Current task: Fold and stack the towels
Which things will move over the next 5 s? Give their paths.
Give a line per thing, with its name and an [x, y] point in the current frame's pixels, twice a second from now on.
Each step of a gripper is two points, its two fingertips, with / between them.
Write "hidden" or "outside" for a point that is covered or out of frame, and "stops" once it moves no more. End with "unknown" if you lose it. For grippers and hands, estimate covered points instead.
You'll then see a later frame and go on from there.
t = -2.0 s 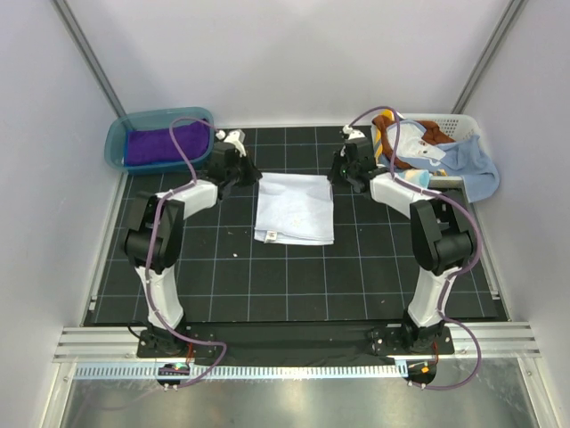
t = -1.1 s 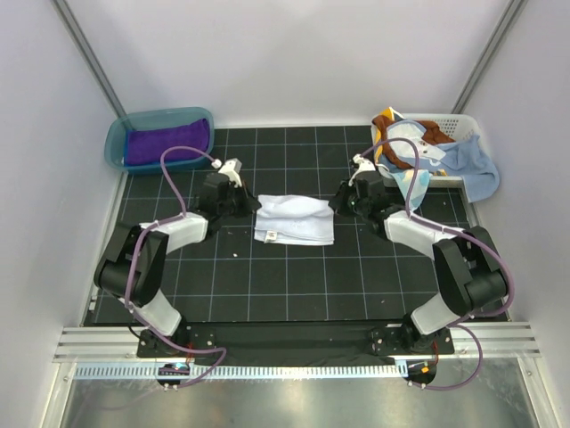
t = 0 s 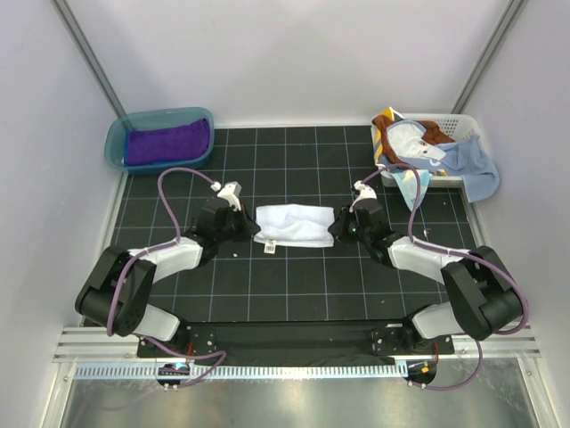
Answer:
white towel: [295, 226] [295, 226] [294, 228] [293, 230] [293, 229] [294, 227] [296, 226] [293, 223] [275, 204] [265, 185] [261, 181]
robot's left gripper: [259, 228]/[259, 228] [247, 219]/[251, 218] [262, 232]/[263, 232] [257, 236]/[260, 236] [246, 224]/[259, 222] [249, 230]/[263, 226] [257, 224]/[268, 222] [264, 222]/[264, 222] [249, 185]/[249, 185] [243, 166]/[243, 166] [226, 164]/[241, 165]
robot's right gripper: [329, 229]/[333, 230] [331, 221]/[338, 222] [324, 232]/[330, 233] [328, 240]/[334, 242] [321, 220]/[327, 222] [317, 228]/[322, 229] [320, 225]/[325, 227] [322, 227]/[326, 228] [325, 210]/[330, 211] [322, 202]/[328, 204] [297, 201]/[310, 205]

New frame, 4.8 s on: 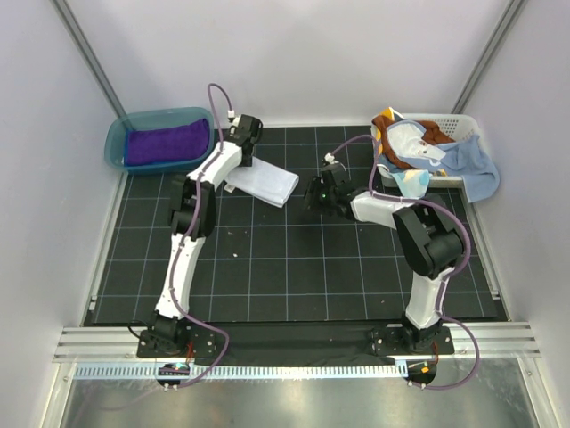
white towel: [261, 181] [261, 182] [262, 183] [285, 187] [305, 191] [305, 191] [305, 191] [306, 190] [307, 190] [304, 188] [297, 185]
robot's left gripper: [226, 164]/[240, 164] [228, 165]/[245, 165] [230, 164]/[247, 164] [234, 164]/[251, 164] [248, 185]/[264, 182] [263, 172]/[279, 169] [258, 182]/[272, 180] [264, 183]/[279, 181] [274, 186]/[283, 184] [282, 188]/[283, 188] [272, 178]/[272, 178]
robot's right gripper: [301, 205]/[312, 209] [287, 188]/[300, 194] [293, 194]/[296, 195] [317, 196]/[319, 197] [333, 199]/[343, 200] [331, 192]/[344, 193] [323, 205]/[335, 206] [325, 203]/[337, 205] [325, 202]/[336, 204] [325, 202]/[336, 204] [322, 197]/[334, 199]

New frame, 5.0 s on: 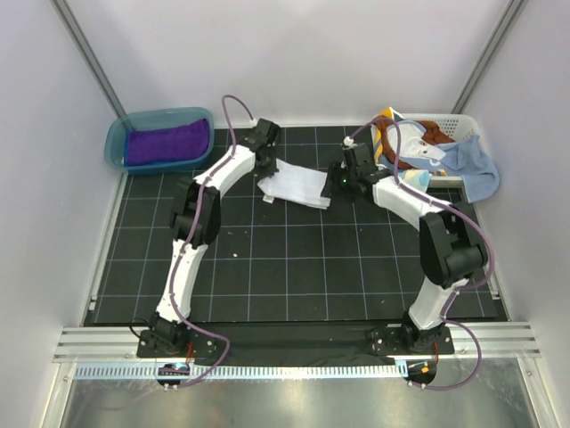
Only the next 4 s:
white towel: [297, 185] [266, 158] [239, 147] [225, 138] [211, 128] [197, 124] [176, 130] [169, 135] [162, 137]
robot's left gripper: [269, 175]/[269, 175] [239, 147]/[239, 147] [217, 134]/[217, 134] [204, 125]/[204, 125] [183, 117]/[183, 117] [161, 118]/[161, 118] [142, 125]/[142, 125] [138, 142]/[156, 137] [187, 144]/[204, 136]
robot's right gripper: [322, 195]/[334, 198] [328, 200]/[341, 203] [326, 205]/[338, 208] [320, 207]/[332, 209] [318, 209]/[330, 210] [315, 210]/[327, 211] [313, 210]/[325, 211] [309, 208]/[325, 208] [316, 195]/[336, 195]

